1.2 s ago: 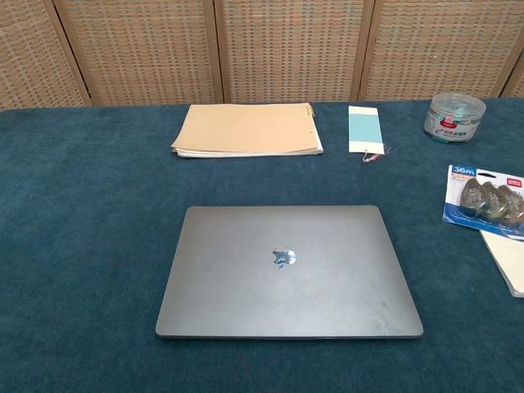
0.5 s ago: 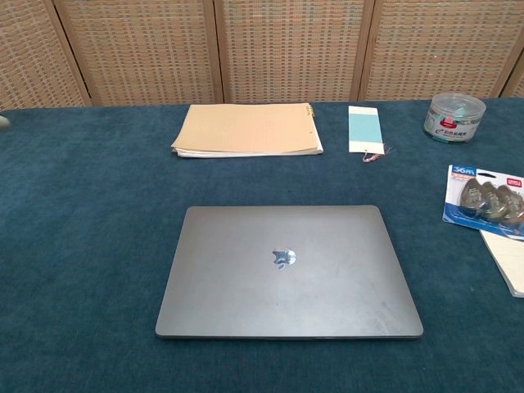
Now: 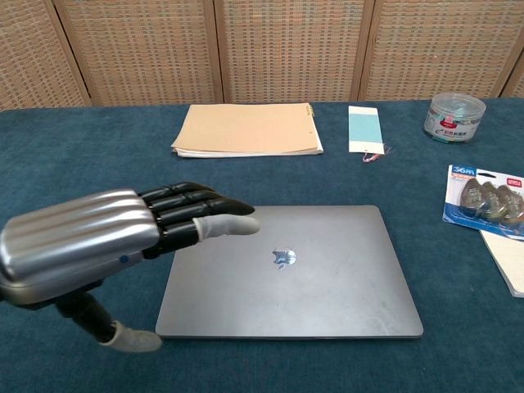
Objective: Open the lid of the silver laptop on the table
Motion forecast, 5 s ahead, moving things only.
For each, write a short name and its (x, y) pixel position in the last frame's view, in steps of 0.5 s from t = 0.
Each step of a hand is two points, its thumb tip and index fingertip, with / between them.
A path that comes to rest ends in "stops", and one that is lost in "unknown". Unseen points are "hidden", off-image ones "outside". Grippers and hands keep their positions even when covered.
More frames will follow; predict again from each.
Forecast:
silver laptop: (288, 272) (288, 272) (288, 272) (288, 272) (291, 267) (299, 253) (301, 239) (295, 223) stops
left robot hand: (159, 343)/(258, 227) (232, 346)/(325, 243) (269, 353)/(358, 262) (278, 349)/(363, 259) (282, 336)/(360, 253) (295, 299)/(362, 231) (298, 254)/(358, 187) (287, 216)/(335, 156) (290, 208)/(338, 151) (289, 198)/(337, 140) (285, 191)/(332, 133)
right robot hand: outside outside outside outside outside outside outside outside (522, 225)/(494, 221) (489, 249)/(423, 253) (443, 249)/(383, 259)

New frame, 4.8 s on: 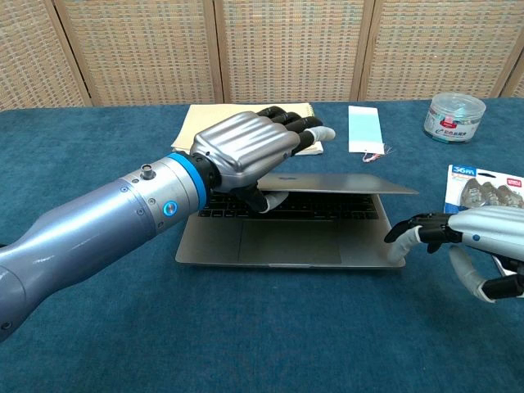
silver laptop: (293, 220) (291, 221) (291, 221) (291, 214) (288, 188) (286, 173) (284, 166) stops
left robot hand: (287, 192)/(334, 134) (283, 190)/(329, 132) (283, 187)/(330, 129) (278, 165)/(323, 109) (240, 119)/(278, 65) (223, 90)/(255, 38) (222, 70)/(251, 17) (218, 57)/(241, 7) (210, 51)/(231, 2) (210, 47)/(232, 0) outside
right robot hand: (454, 250)/(391, 260) (425, 248)/(369, 258) (411, 251)/(363, 260) (409, 252)/(362, 260) (403, 257)/(357, 269) (398, 259)/(352, 273) (395, 260)/(349, 273) (399, 259)/(351, 273) (402, 258)/(355, 272) (423, 234)/(370, 246) (499, 150)/(420, 159)

